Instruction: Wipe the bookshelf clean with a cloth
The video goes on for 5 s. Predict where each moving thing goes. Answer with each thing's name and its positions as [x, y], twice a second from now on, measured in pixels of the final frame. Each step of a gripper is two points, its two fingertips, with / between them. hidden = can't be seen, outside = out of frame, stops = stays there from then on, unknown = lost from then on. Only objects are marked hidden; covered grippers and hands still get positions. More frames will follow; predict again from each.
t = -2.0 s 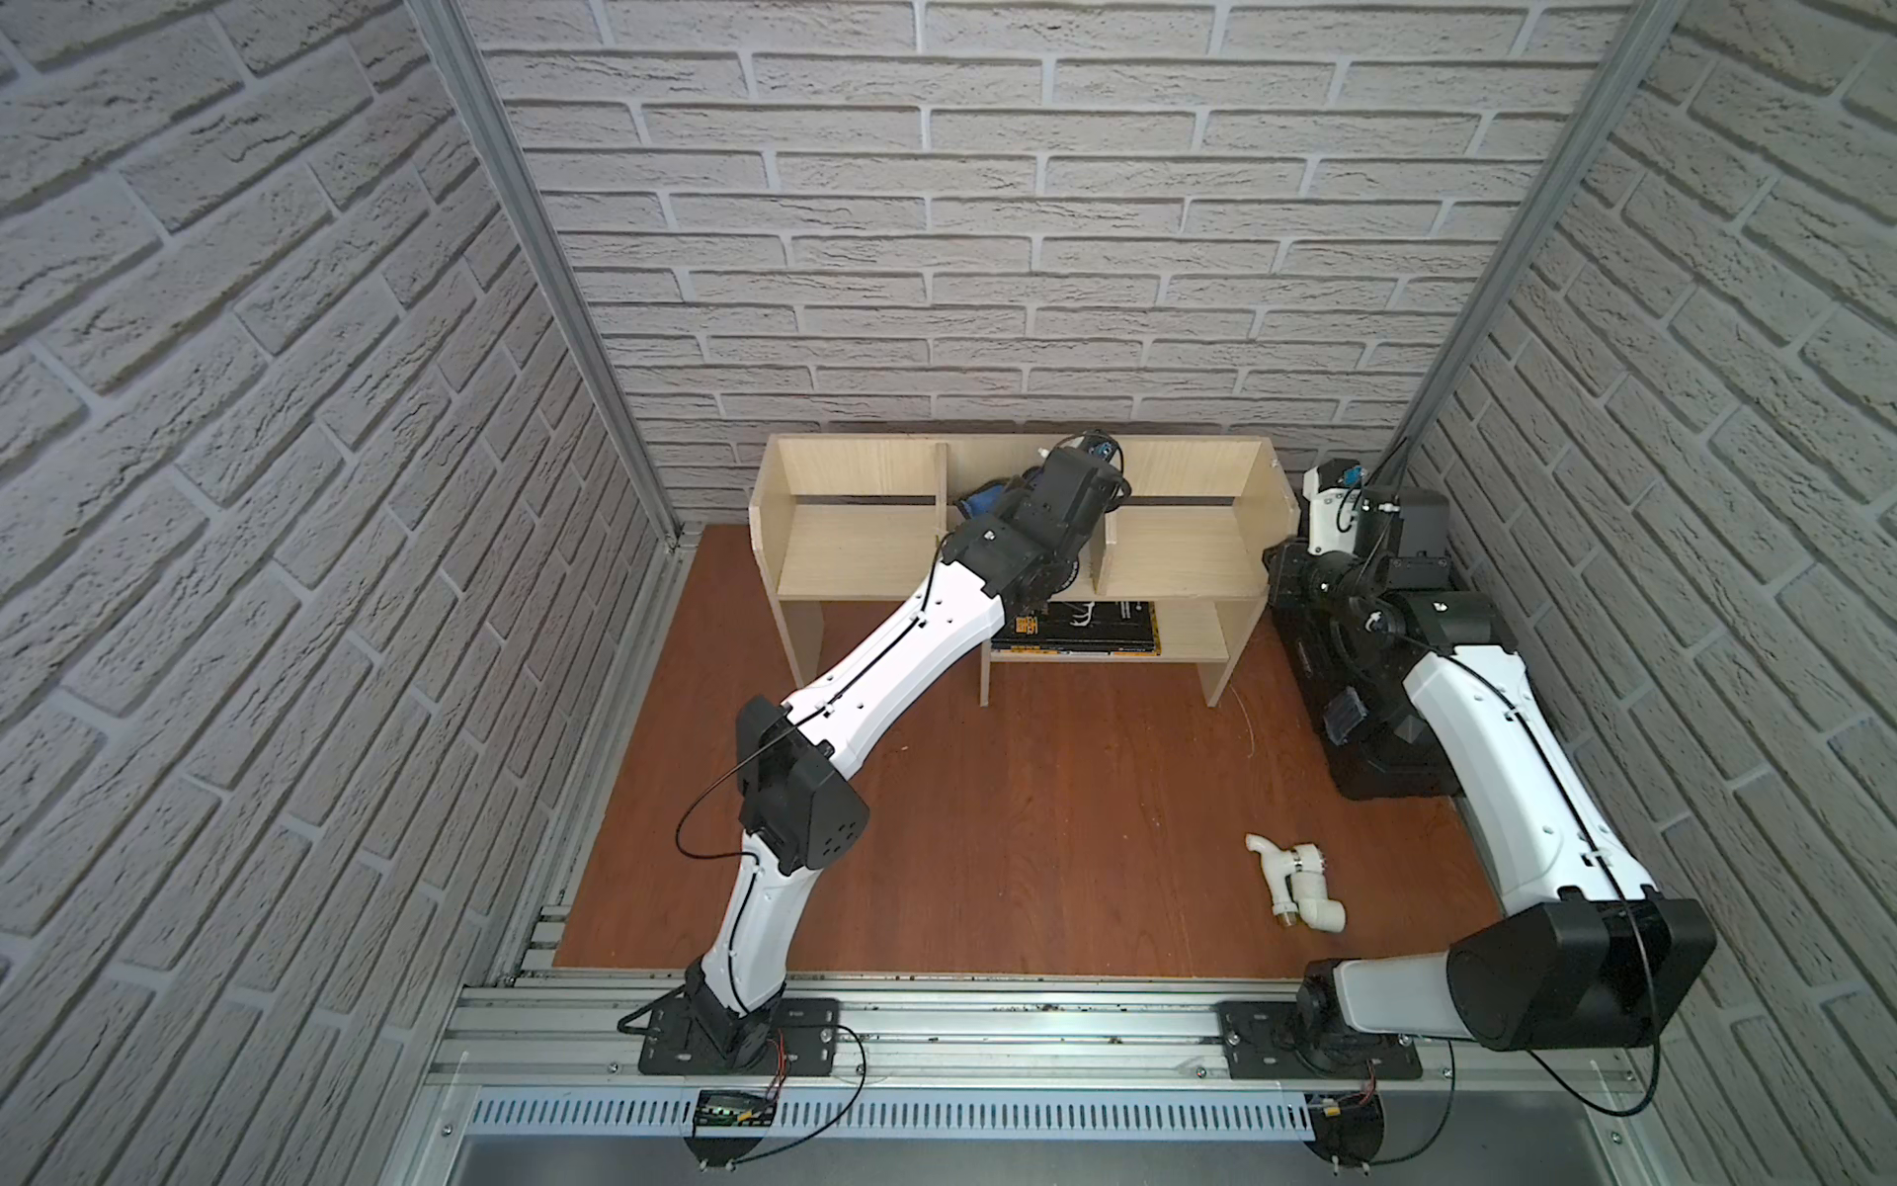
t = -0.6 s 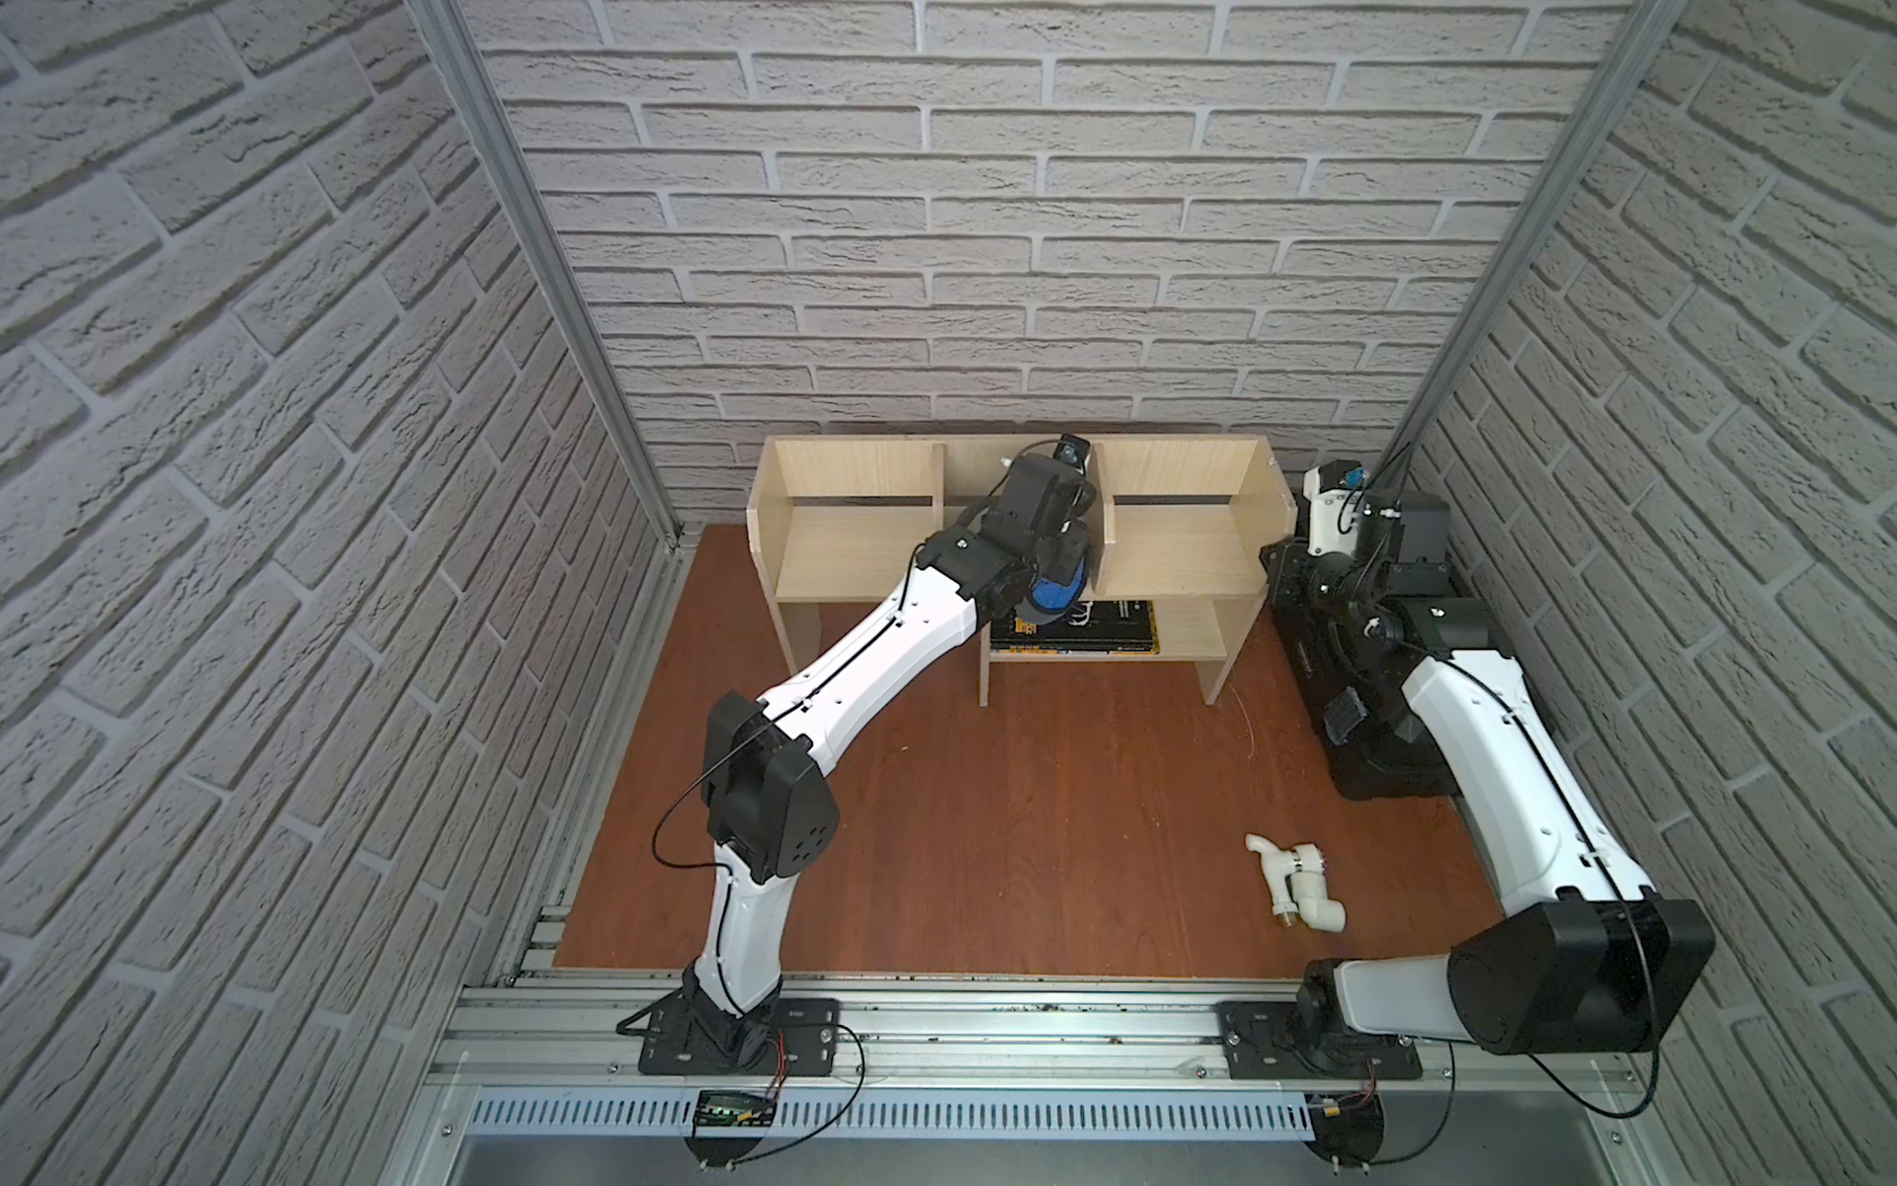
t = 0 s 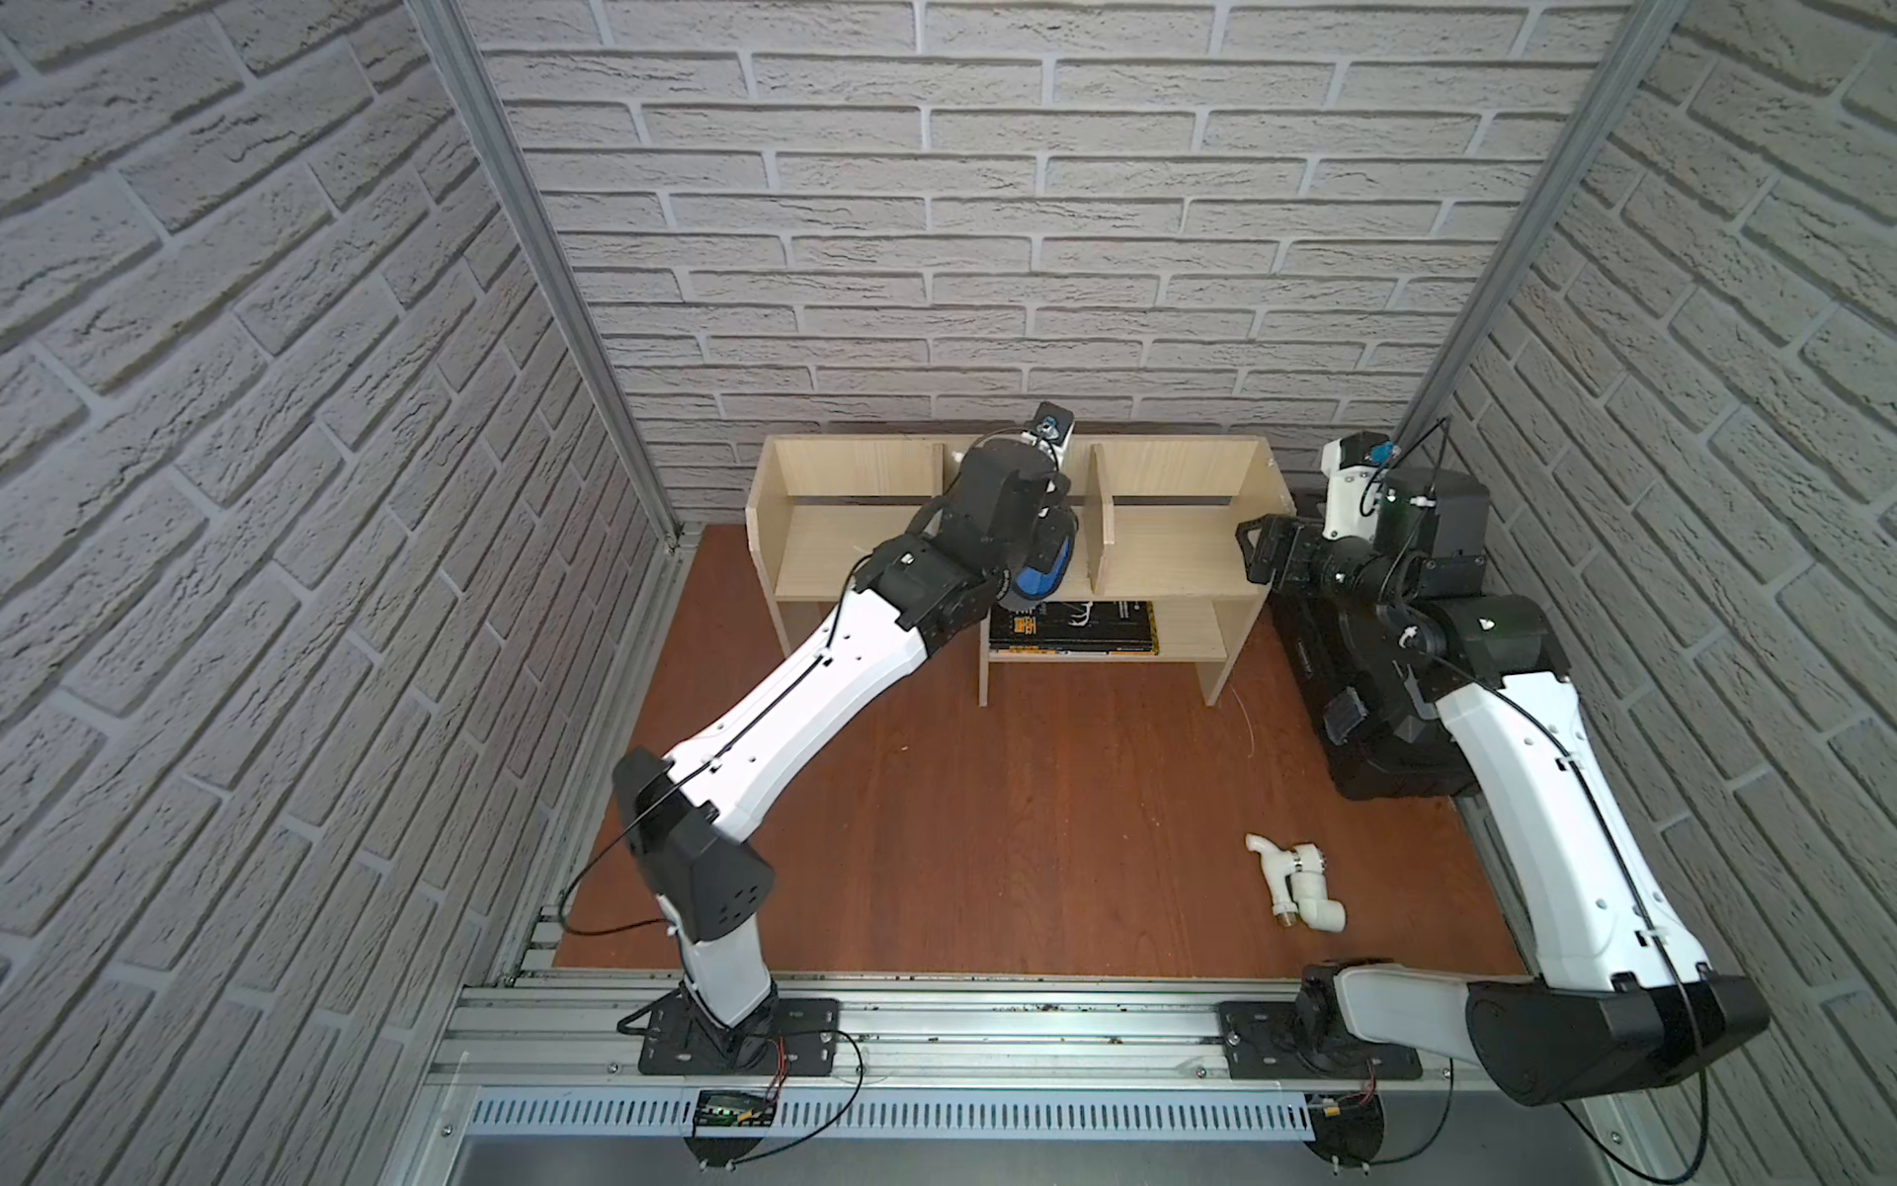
grey and blue cloth: [1034, 540] [981, 563] [1014, 578] [1021, 580] [1028, 581] [1137, 520] [1313, 433] [1233, 498] [1209, 519] [1168, 554] [1177, 557]
robot's left gripper: [1033, 488]/[1041, 491] [961, 517]/[967, 517] [1010, 531]/[1011, 534] [1013, 543]/[1009, 546] [1038, 552]/[1036, 554] [942, 462]/[982, 481] [698, 520]/[785, 501] [714, 514]/[795, 496] [769, 525]/[789, 521] stops
robot's right gripper: [1240, 526]/[1306, 534] [1083, 579]/[1113, 560] [1018, 609]/[1029, 571] [1028, 577]/[1030, 565] [1010, 586]/[1016, 567] [1061, 533]/[1065, 531] [1305, 417]/[1315, 416] [1232, 481]/[1242, 480] [1209, 503]/[1217, 503] [1160, 541]/[1167, 541] [1189, 535]/[1197, 535]

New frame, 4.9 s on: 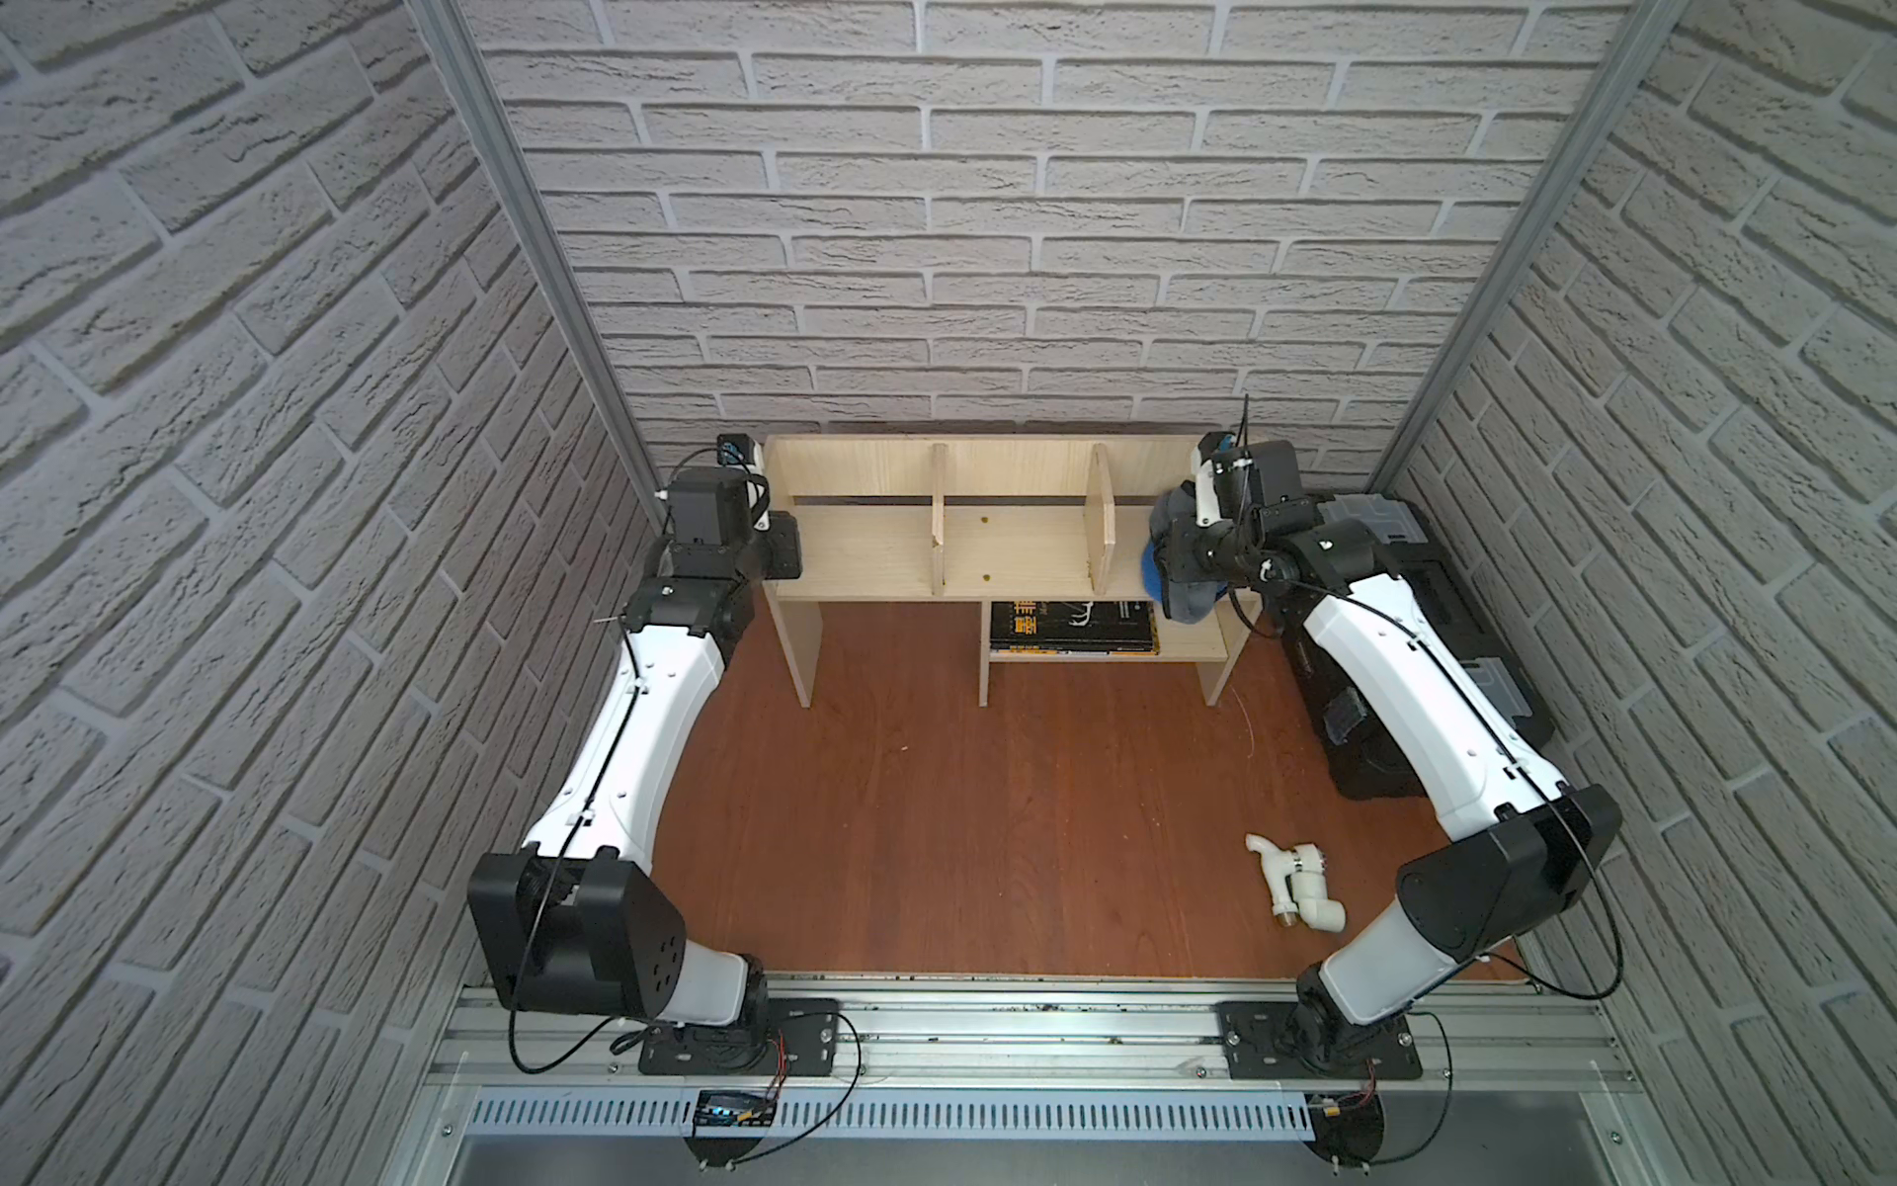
grey and blue cloth: [1186, 554] [1144, 566] [1183, 543] [1157, 538] [1157, 543] [1173, 552] [1178, 552] [1140, 513] [1077, 507] [1017, 537] [1017, 544]
robot's right gripper: [1183, 537]/[1190, 537] [1125, 543]/[1133, 542] [1181, 529]/[1188, 529] [1138, 533]/[1145, 532] [1198, 532]/[1206, 532] [1171, 536]/[1178, 536] [1197, 546]/[1204, 546] [1176, 523]/[1183, 523] [1069, 474]/[1078, 472] [1009, 536]/[1016, 534] [1037, 544]/[1044, 543]

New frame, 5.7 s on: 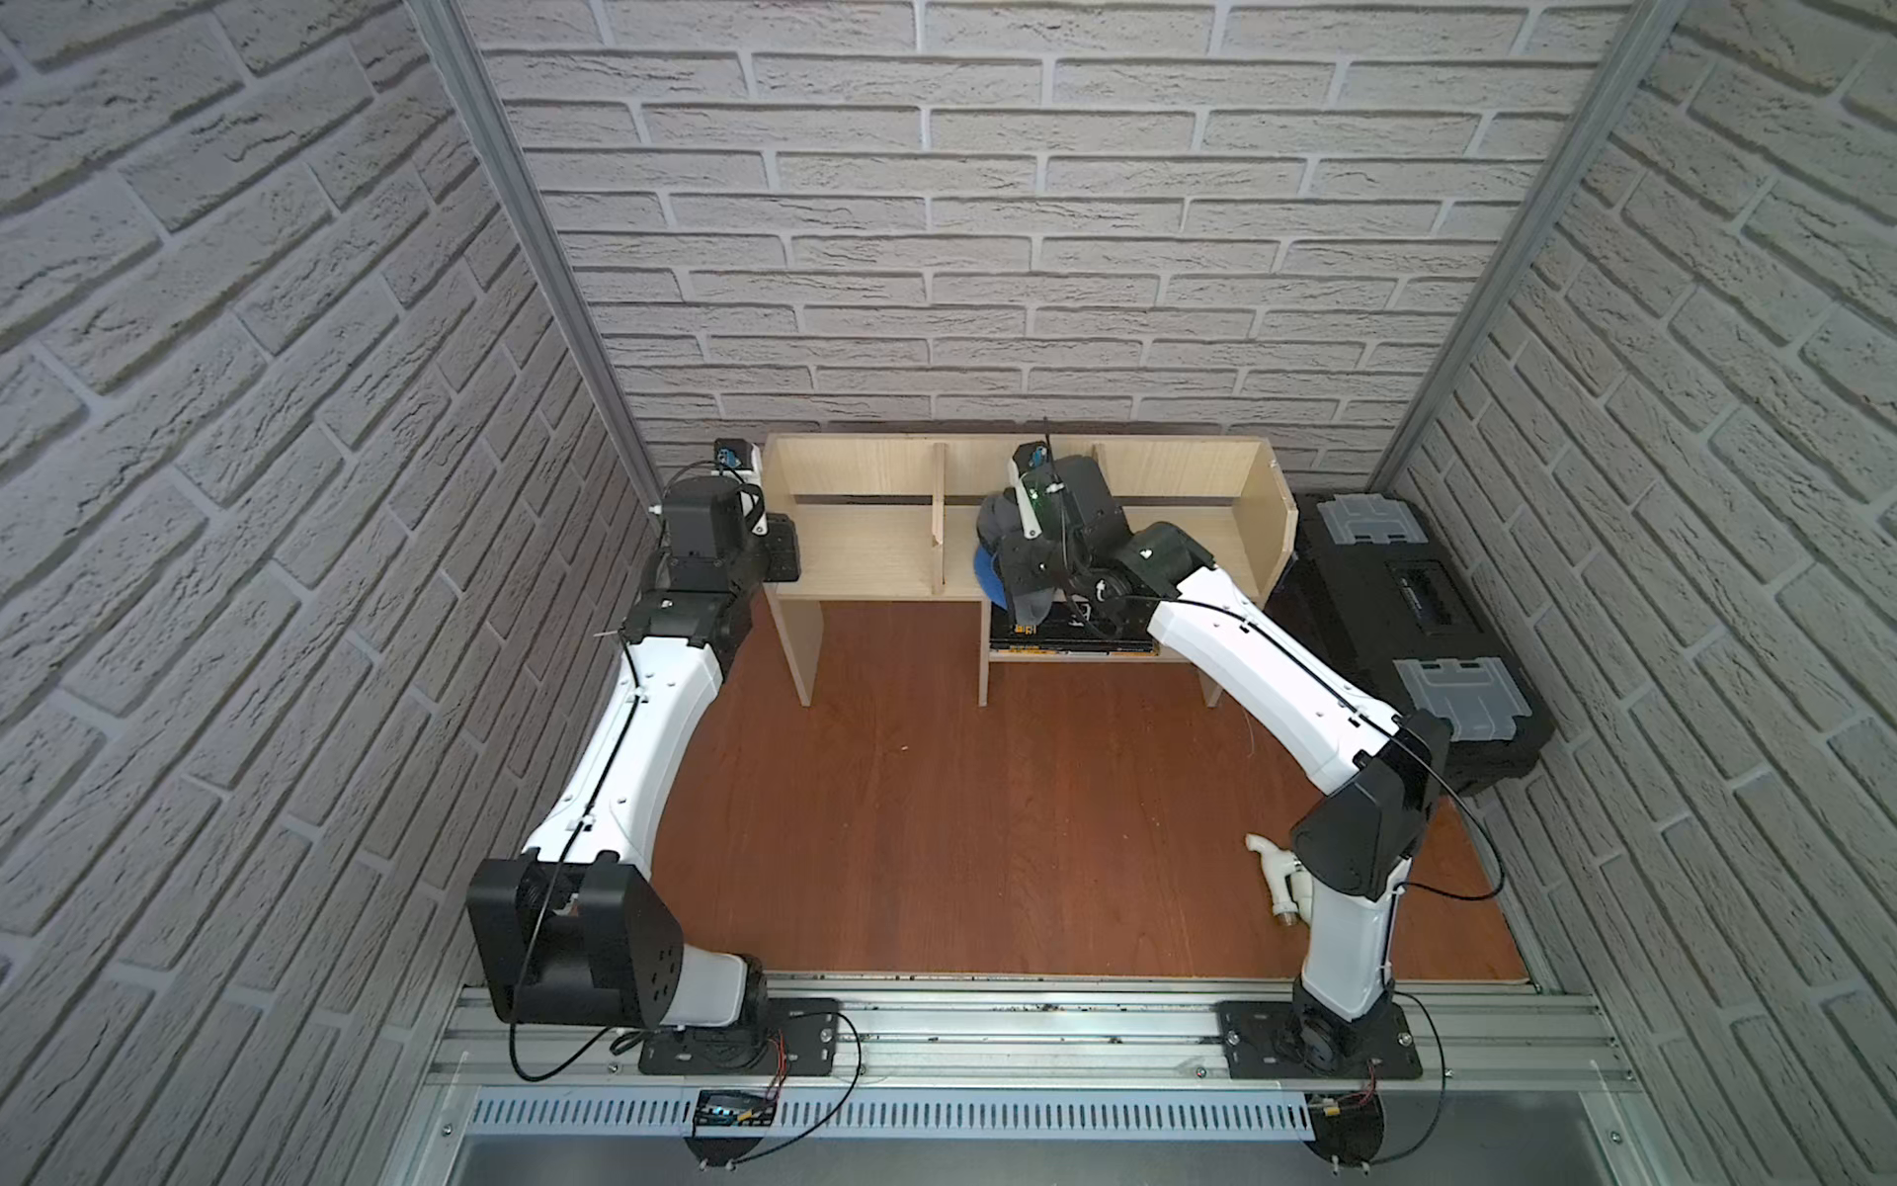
grey and blue cloth: [1017, 554] [1020, 551] [1023, 549] [1026, 546] [982, 544] [939, 542] [895, 540] [857, 587] [851, 617] [1037, 480] [1024, 537]
robot's right gripper: [1017, 542]/[1024, 540] [1043, 531]/[1051, 530] [1039, 546]/[1046, 545] [1022, 528]/[1029, 526] [1033, 551]/[1040, 549] [964, 505]/[972, 502] [894, 523]/[902, 520] [854, 569]/[861, 566] [845, 602]/[852, 598] [1033, 465]/[1042, 464] [991, 541]/[998, 540]

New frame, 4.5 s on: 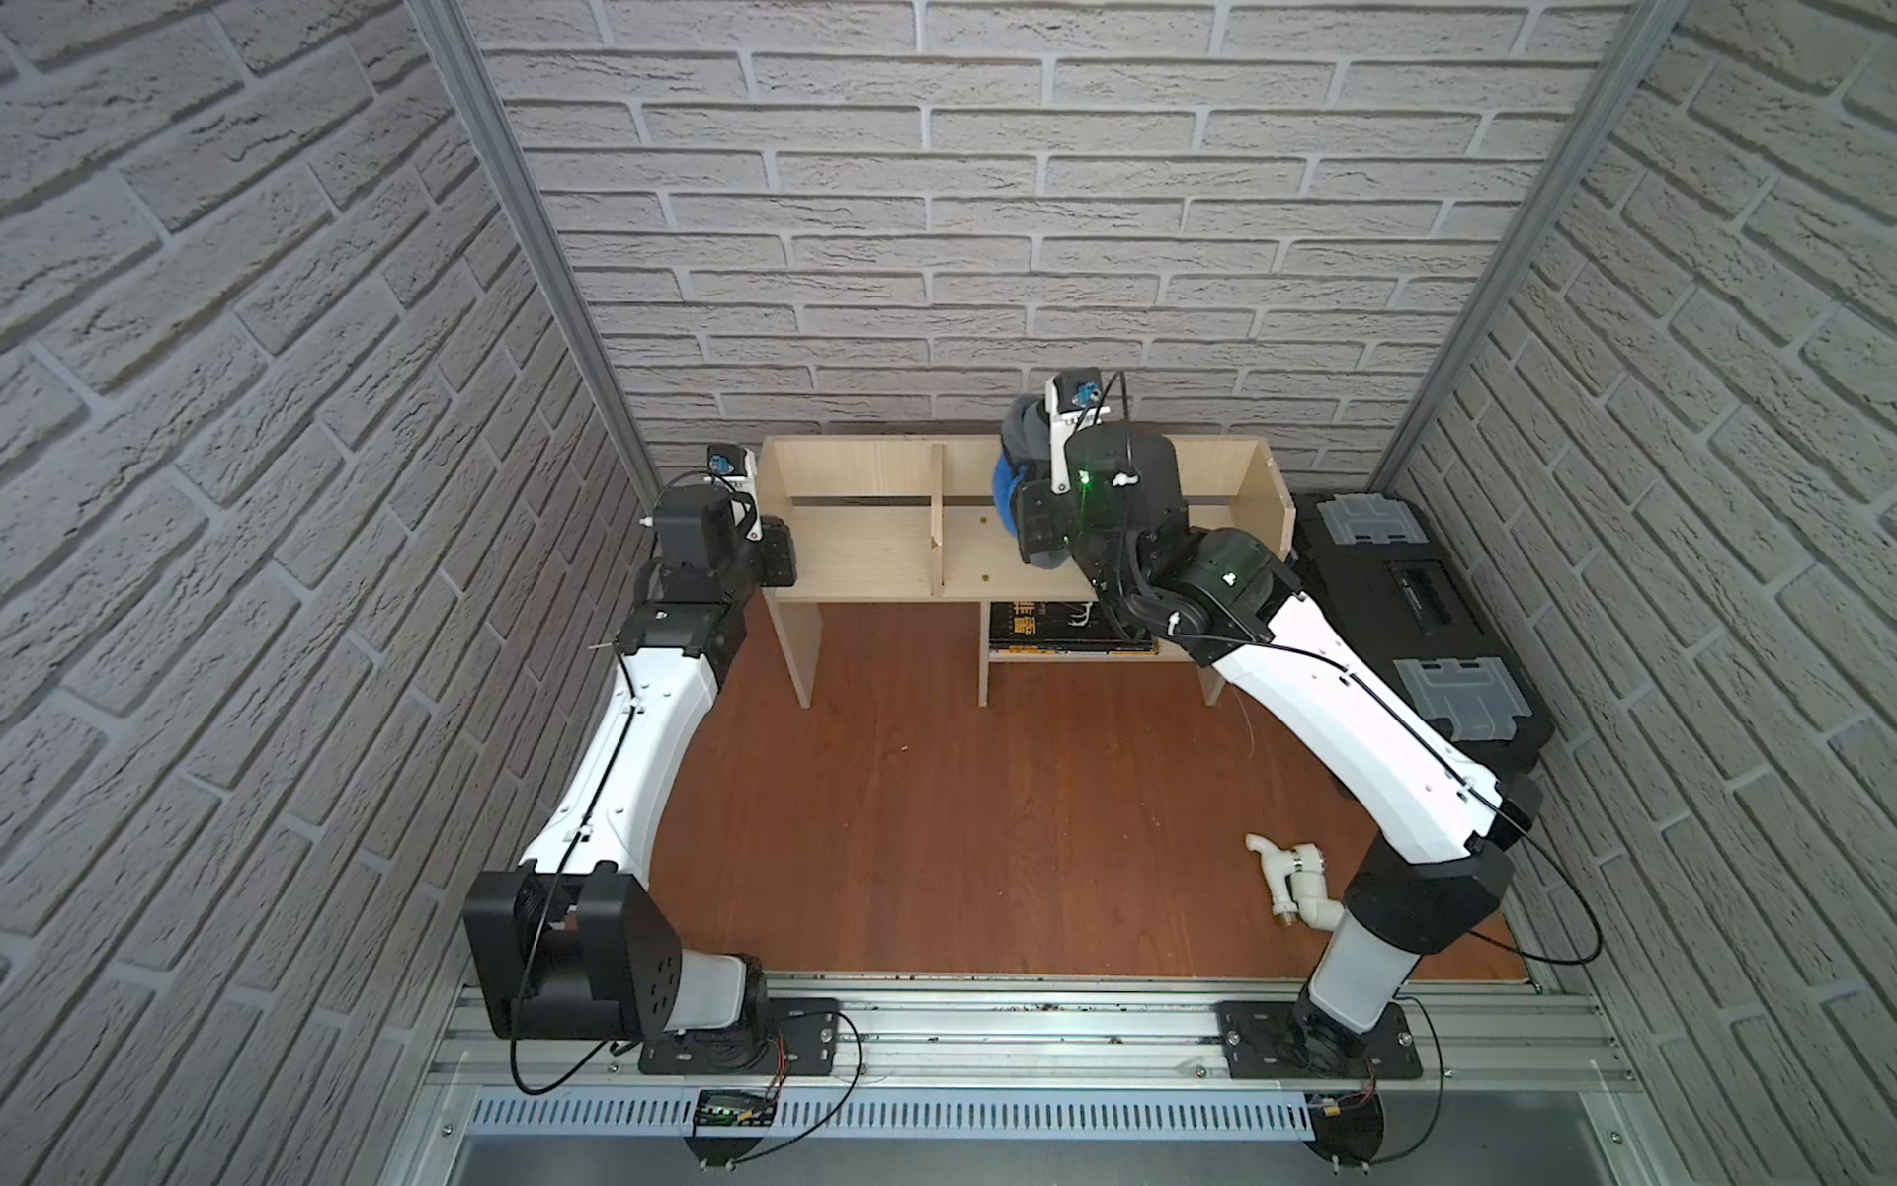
grey and blue cloth: [1037, 480] [1024, 537] [1014, 553] [1000, 543] [1063, 484] [1139, 519] [1150, 540] [1157, 567] [1132, 659] [1101, 748] [1058, 812]
robot's left gripper: [768, 525]/[777, 524] [768, 525]/[777, 524] [767, 525]/[776, 523] [765, 525]/[774, 523] [764, 525]/[774, 523] [764, 525]/[774, 524] [764, 525]/[773, 523] [763, 525]/[773, 523] [763, 525]/[772, 523] [739, 544]/[797, 530] [671, 555]/[756, 530]
robot's right gripper: [1033, 465]/[1042, 464] [991, 541]/[998, 540] [1003, 542]/[1038, 537] [1004, 531]/[1007, 531] [1060, 475]/[1064, 474] [1157, 495]/[1160, 495] [1155, 529]/[1158, 529] [1172, 526]/[1175, 526] [1169, 558]/[1172, 558] [1098, 756]/[1100, 756] [1035, 759]/[1104, 738]

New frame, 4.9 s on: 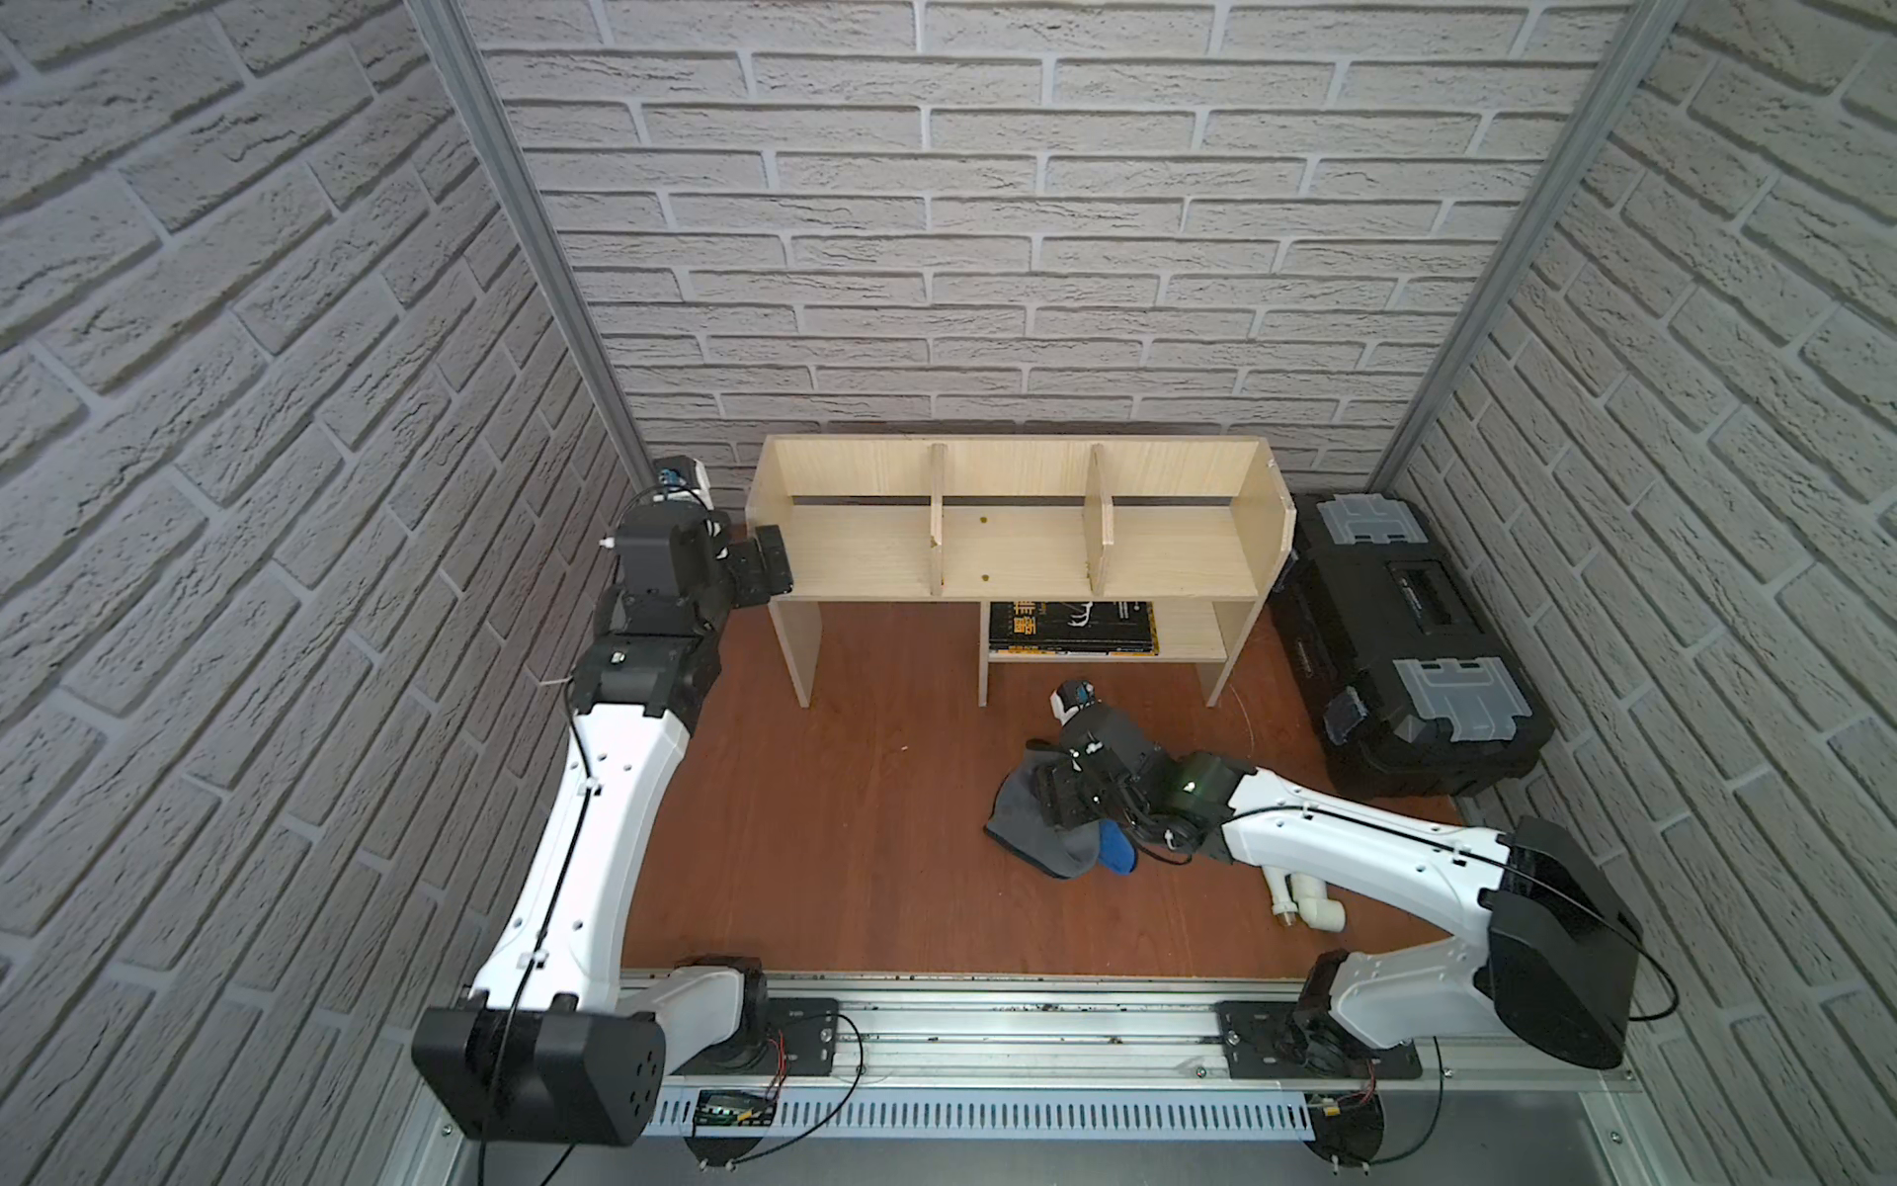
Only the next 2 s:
robot's left gripper: [689, 554]/[770, 530] [679, 592]/[764, 571] [709, 728]/[780, 713] [743, 702]/[810, 695] [739, 687]/[808, 680]
robot's right gripper: [1033, 779]/[1084, 765] [1204, 632]/[1300, 637] [1278, 673]/[1358, 696] [1209, 684]/[1279, 685] [1206, 681]/[1276, 681]

